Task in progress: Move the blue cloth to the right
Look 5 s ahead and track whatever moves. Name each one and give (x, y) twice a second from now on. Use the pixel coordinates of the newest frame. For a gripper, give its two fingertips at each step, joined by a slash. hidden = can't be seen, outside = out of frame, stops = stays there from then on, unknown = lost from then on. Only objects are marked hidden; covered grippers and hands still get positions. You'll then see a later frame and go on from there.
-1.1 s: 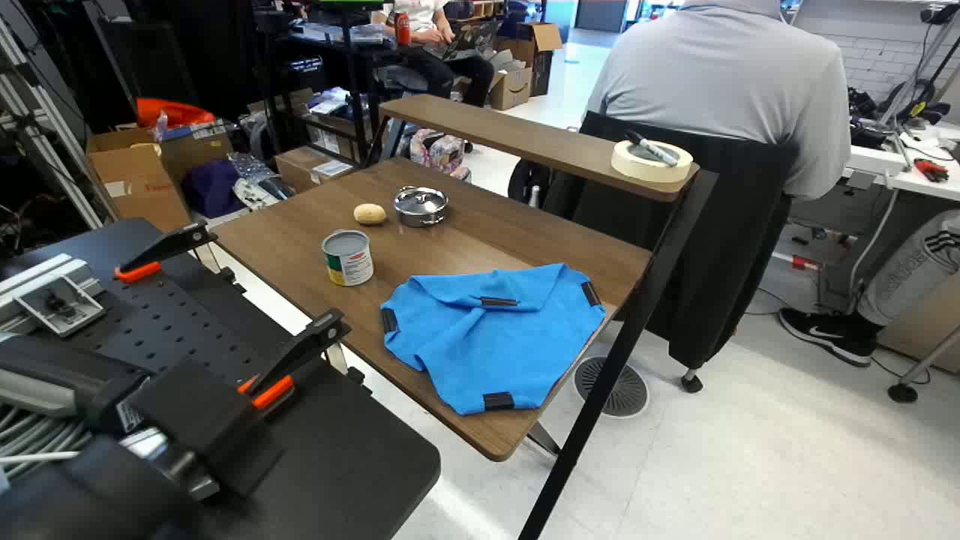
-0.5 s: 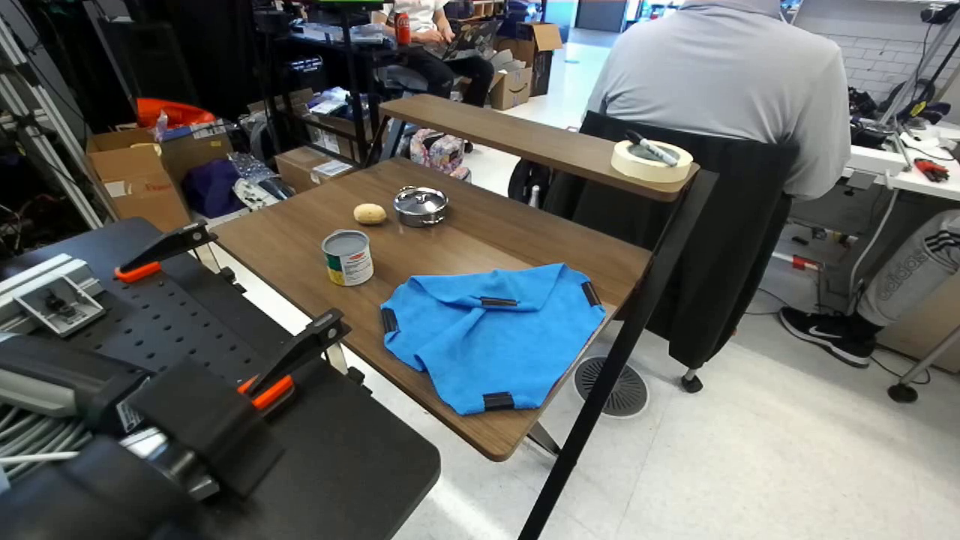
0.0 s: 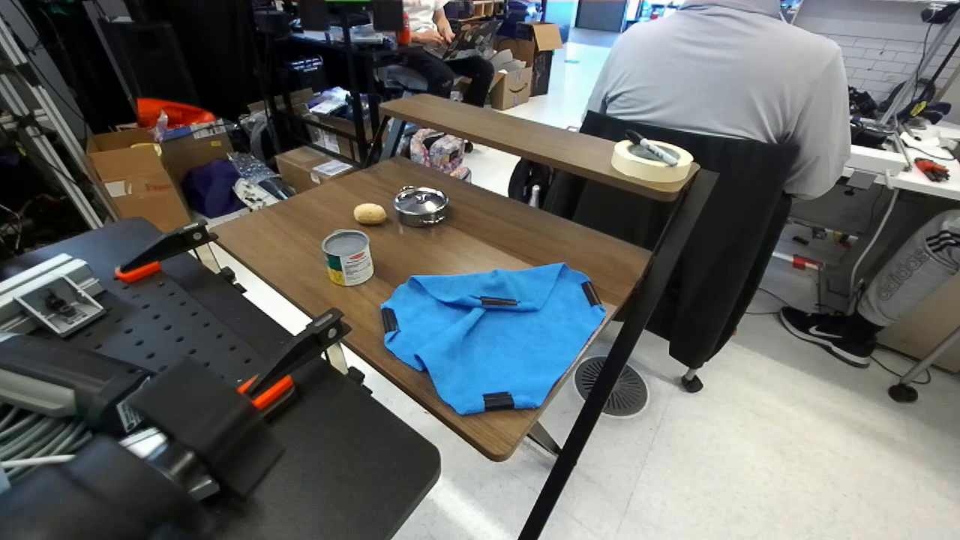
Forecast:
blue cloth with black tape: (490, 333) (490, 333) (490, 333) (490, 333) (490, 329) (490, 324) (490, 324) (490, 324) (486, 319) (482, 295) (469, 268)
gripper: (391, 31)/(324, 30) (478, 201)/(426, 174) (504, 295)/(465, 261) (510, 322)/(475, 287) (511, 308)/(478, 276) (512, 299)/(480, 269) (523, 288)/(489, 257) (531, 326)/(495, 287) (517, 344)/(486, 302) (509, 317)/(482, 279) (495, 281)/(471, 250)

